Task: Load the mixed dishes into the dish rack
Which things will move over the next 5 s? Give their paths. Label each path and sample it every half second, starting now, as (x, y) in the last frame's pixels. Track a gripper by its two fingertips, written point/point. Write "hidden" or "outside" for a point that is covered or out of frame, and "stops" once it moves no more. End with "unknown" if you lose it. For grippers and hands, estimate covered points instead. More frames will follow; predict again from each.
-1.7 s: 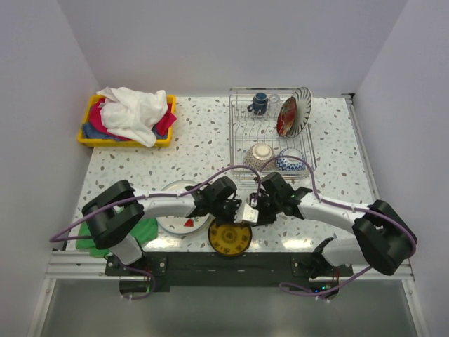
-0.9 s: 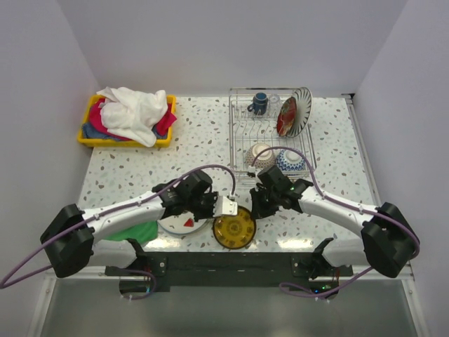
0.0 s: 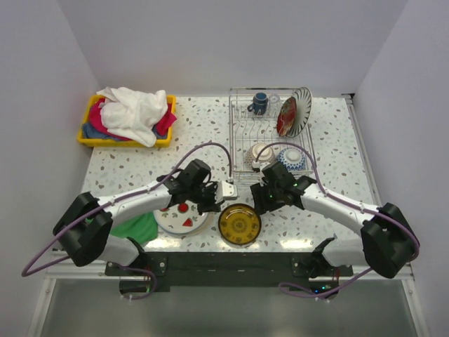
yellow patterned plate: (239, 224) (240, 224) (238, 222) (242, 221) (242, 220) (241, 219) (241, 218) (246, 138) (263, 103) (282, 109) (283, 116)
robot's left gripper: (220, 210)/(220, 210) (223, 226)/(223, 226) (224, 231)/(224, 231) (229, 229)/(229, 229) (231, 228)/(231, 228) (232, 227)/(232, 227) (230, 221)/(230, 222) (204, 145)/(205, 146) (187, 142)/(188, 143) (191, 144)/(192, 145) (191, 143)/(192, 144)
robot's right gripper: (255, 211)/(266, 207) (259, 208)/(269, 206) (258, 211)/(268, 209) (260, 204)/(270, 203) (256, 203)/(265, 203) (252, 212)/(258, 212) (254, 208)/(255, 208) (254, 135)/(255, 135) (279, 93)/(279, 93) (296, 94)/(297, 94) (294, 104)/(294, 104)

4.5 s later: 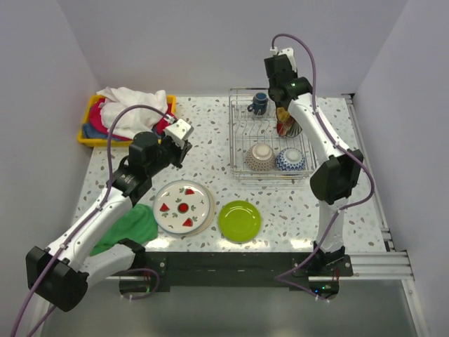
yellow patterned plate: (282, 108) (283, 116) (280, 117) stops
lime green plate: (240, 221) (240, 221) (240, 221) (240, 221) (240, 222) (239, 227) (235, 234) (234, 229) (229, 220) (237, 173) (259, 99)
robot's left gripper: (190, 144)/(191, 145) (191, 143)/(192, 144) (192, 145)/(193, 146) (202, 160)/(204, 163) (222, 199)/(223, 203) (231, 211)/(231, 211) (232, 212)/(232, 212) (232, 206)/(232, 206) (229, 196)/(229, 196) (208, 143)/(215, 153) (194, 154)/(202, 163)
robot's right gripper: (295, 94)/(296, 94) (294, 104)/(295, 104) (288, 110)/(295, 108) (284, 126)/(301, 121) (273, 175)/(292, 171) (273, 178)/(293, 174) (269, 182)/(287, 176) (246, 216)/(257, 206) (239, 211)/(240, 210) (248, 158)/(249, 158) (271, 99)/(272, 98)

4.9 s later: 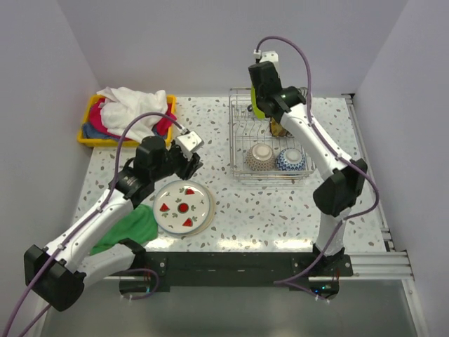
lime green plate: (257, 98) (269, 105) (273, 113) (270, 117) stops
white watermelon plate: (182, 206) (182, 206) (182, 206) (182, 206) (182, 206) (182, 206) (182, 206) (180, 212) (180, 202) (183, 185) (185, 167)
robot's left gripper: (195, 154)/(202, 163) (192, 155)/(199, 163) (192, 155)/(199, 163) (189, 156)/(197, 164) (177, 160)/(188, 170) (157, 175)/(166, 184) (159, 189)/(163, 193) (163, 194)/(163, 194) (162, 191)/(162, 191) (163, 187)/(163, 187) (131, 93)/(149, 101)
robot's right gripper: (270, 97)/(271, 97) (283, 102)/(284, 102) (281, 111)/(282, 110) (274, 114)/(283, 113) (271, 114)/(288, 112) (240, 167)/(257, 158) (218, 173)/(232, 163) (195, 185)/(205, 173) (191, 194)/(197, 184) (189, 199)/(190, 199) (194, 167)/(195, 166)

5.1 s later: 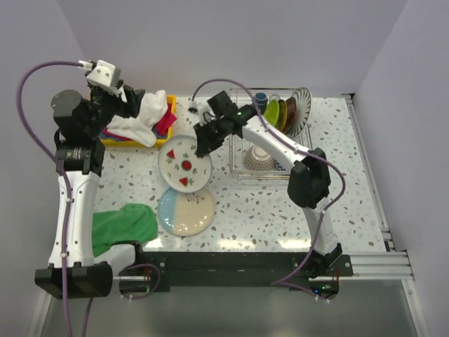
white watermelon plate: (185, 164) (233, 102) (254, 94) (259, 102) (260, 109) (258, 113) stops
blue and cream plate: (187, 209) (187, 209) (187, 209) (187, 209) (187, 209) (187, 209) (187, 209) (187, 209) (187, 209) (187, 211) (181, 216)
robot's left gripper: (124, 81)/(144, 90) (136, 99)/(153, 104) (138, 101)/(154, 106) (139, 105)/(155, 110) (140, 108)/(156, 112) (143, 113)/(158, 117) (151, 124)/(165, 129) (164, 166)/(174, 173) (165, 183)/(171, 192) (170, 191)/(170, 191) (168, 191)/(168, 191)
robot's right gripper: (198, 155)/(200, 154) (252, 89)/(254, 88) (268, 93)/(271, 93) (270, 102)/(273, 102) (269, 110)/(271, 110) (263, 116)/(265, 116) (258, 115)/(270, 115) (268, 106)/(285, 107) (236, 150)/(252, 143) (206, 177)/(216, 165) (194, 190)/(201, 178)

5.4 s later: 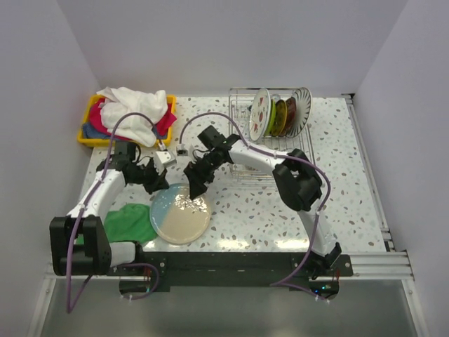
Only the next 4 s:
blue and cream plate: (180, 213) (180, 200) (214, 132) (241, 93) (248, 99) (250, 103) (250, 106) (251, 113) (251, 113)
robot's left gripper: (169, 185)/(169, 185) (154, 155)/(164, 165) (120, 104)/(148, 115) (128, 110)/(155, 118) (128, 110)/(155, 118) (130, 112)/(157, 120) (131, 113)/(157, 121) (134, 120)/(159, 128) (147, 137)/(170, 147)
robot's right gripper: (191, 198)/(195, 188) (192, 187)/(192, 186) (225, 117)/(227, 116) (254, 94)/(257, 94) (257, 98)/(260, 98) (261, 97)/(263, 97) (258, 106)/(261, 106) (246, 105)/(265, 105) (258, 123)/(285, 116)

